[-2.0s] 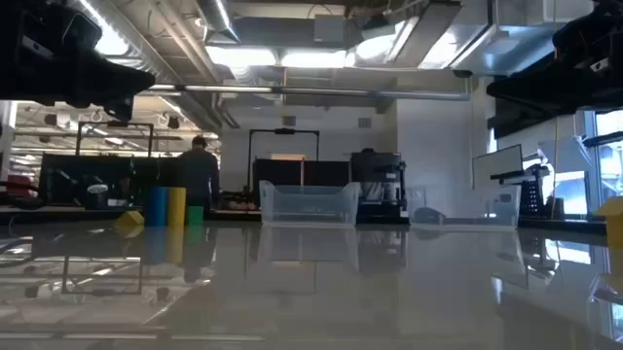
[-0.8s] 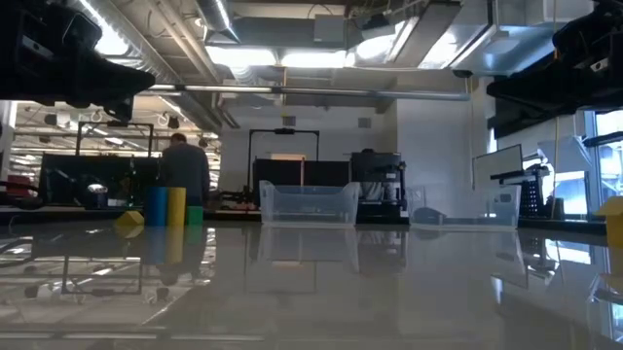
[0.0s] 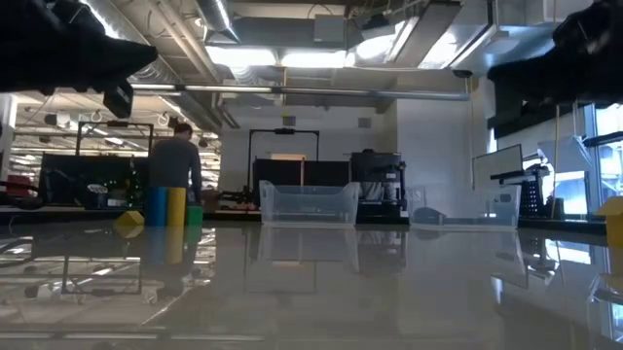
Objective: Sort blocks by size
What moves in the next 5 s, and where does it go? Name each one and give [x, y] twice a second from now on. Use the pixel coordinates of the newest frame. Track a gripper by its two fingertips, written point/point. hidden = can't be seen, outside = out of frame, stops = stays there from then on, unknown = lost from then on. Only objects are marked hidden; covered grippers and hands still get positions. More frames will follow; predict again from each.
yellow triangular block: [612, 207] [612, 207] [612, 207] [612, 207] [612, 207] [612, 207] [612, 207] [546, 206] [486, 227] [478, 229] [478, 229]
yellow cube: [619, 230] [619, 230] [619, 230] [619, 230] [619, 230] [619, 230] [619, 230] [554, 228] [543, 227] stops
yellow cube: hidden hidden hidden hidden hidden hidden hidden [610, 229] [608, 229] [602, 229] [559, 212]
robot's left gripper: [156, 56]/[156, 56] [164, 61]/[164, 61] [165, 63]/[165, 63] [167, 66]/[167, 66] [167, 67]/[167, 67] [167, 67]/[167, 67] [167, 67]/[167, 67] [167, 68]/[167, 68] [167, 72]/[167, 72] stops
robot's right gripper: [489, 76]/[487, 78] [489, 39]/[488, 42] [489, 39]/[488, 41] [567, 120]/[567, 122] outside outside outside outside outside/[620, 220] [614, 238]/[587, 232] [592, 217]/[577, 213]

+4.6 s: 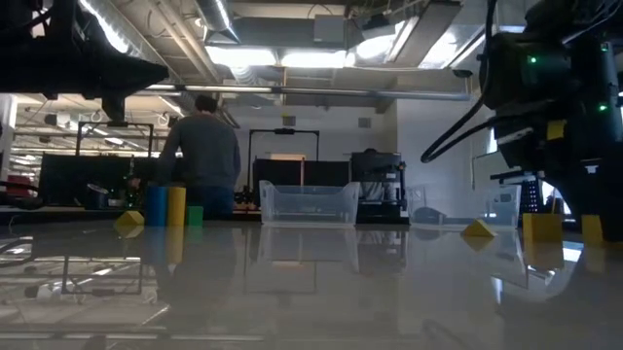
yellow cube: [601, 229] [548, 208] [496, 186] [444, 164] [451, 184] [457, 205] [461, 217] stops
robot's right gripper: [615, 239]/[592, 233] [571, 198]/[558, 195] [459, 147]/[458, 144] [436, 166]/[443, 165] [443, 181]/[454, 180] [459, 156]/[468, 158] [512, 154]/[509, 161] [535, 191]/[525, 192] [535, 212]/[526, 211] [540, 229]/[531, 227] [533, 224]/[528, 223]

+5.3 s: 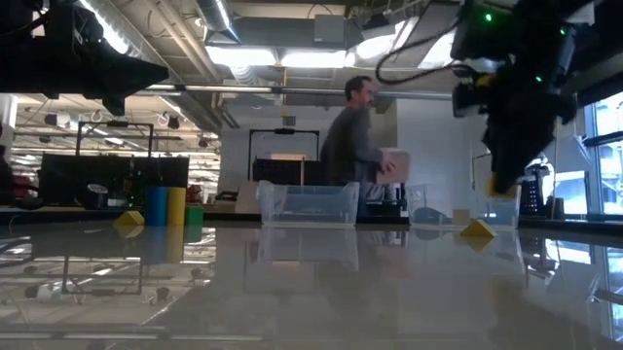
yellow cube: [501, 187] [458, 157] [461, 156] [469, 175] [488, 216] stops
robot's right gripper: [497, 189]/[493, 190] [454, 159]/[455, 158] [456, 158]/[462, 155] [462, 178]/[470, 175] [463, 188]/[475, 183] [481, 170]/[493, 169] [504, 152]/[512, 155] [531, 142]/[540, 150] [565, 135]/[588, 145] outside outside

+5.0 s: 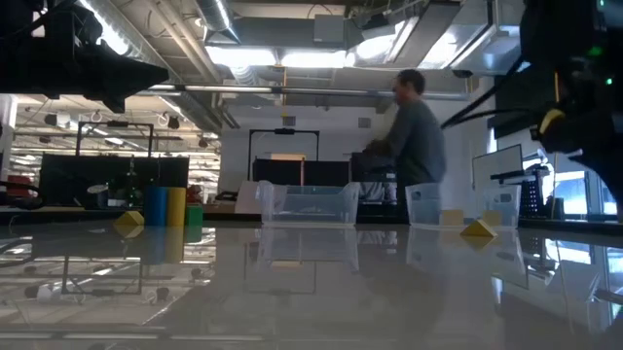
yellow cube: hidden hidden [580, 182] [509, 170] [451, 157] [439, 154] [447, 169] [434, 203] [429, 217] stops
robot's left gripper: [167, 76]/[167, 76] [167, 76]/[167, 76] [167, 75]/[167, 75] [167, 76]/[167, 76] [167, 76]/[167, 76] [167, 76]/[167, 76] [167, 76]/[167, 76] [168, 79]/[167, 76] [171, 92]/[174, 85] [187, 111]/[198, 110] [183, 160]/[194, 161]
robot's right gripper: outside outside [581, 203]/[596, 206] [488, 175]/[498, 176] [426, 160]/[436, 162] [432, 157]/[442, 158] [438, 165]/[453, 165] [405, 141]/[422, 146] [381, 113]/[393, 121] [373, 95]/[385, 105] [375, 98]/[385, 105]

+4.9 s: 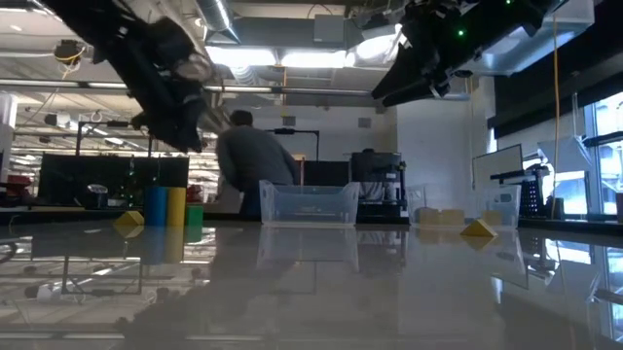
robot's left gripper: [188, 153]/[199, 153] [179, 165]/[192, 166] [178, 185]/[192, 184] [173, 194]/[188, 193] [167, 199]/[183, 198] [165, 216]/[181, 216] [168, 219]/[177, 220] [197, 160]/[205, 158] [254, 92]/[258, 81] [283, 29]/[283, 14] [304, 23]/[303, 7]
robot's right gripper: [375, 97]/[384, 105] [381, 107]/[389, 110] [380, 106]/[389, 111] [379, 104]/[389, 111] [379, 104]/[389, 111] [379, 104]/[389, 111] [379, 104]/[389, 111] [377, 101]/[386, 107] [350, 75]/[355, 77] [314, 55]/[323, 48] [297, 27]/[307, 19]

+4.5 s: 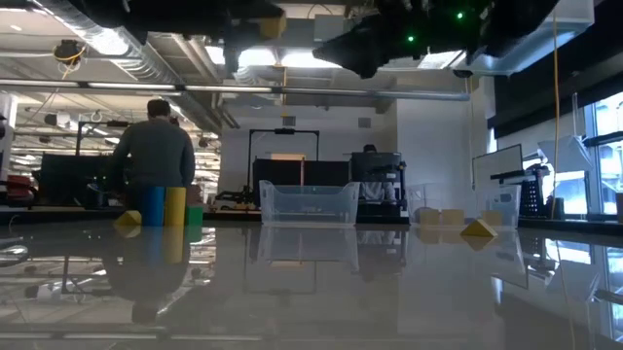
yellow cube: [272, 24] hidden hidden hidden [311, 8] [357, 61] [398, 122] [436, 183] [431, 207] [422, 216] [422, 216]
robot's left gripper: [283, 29]/[283, 14] [304, 23]/[303, 7] [310, 19]/[309, 2] [311, 16]/outside [300, 39]/[300, 13] [225, 125]/[238, 119] [182, 170]/[197, 172] [173, 179]/[183, 185] [162, 183]/[172, 189] [155, 195]/[166, 199] [165, 199]/[179, 204]
robot's right gripper: [314, 55]/[323, 48] [297, 27]/[307, 19] [293, 21]/[301, 10] [283, 21]/[288, 14] [293, 16]/[299, 12] [351, 68]/[357, 64] [413, 144]/[421, 143] [428, 164]/[440, 163] [423, 165]/[439, 165] stops

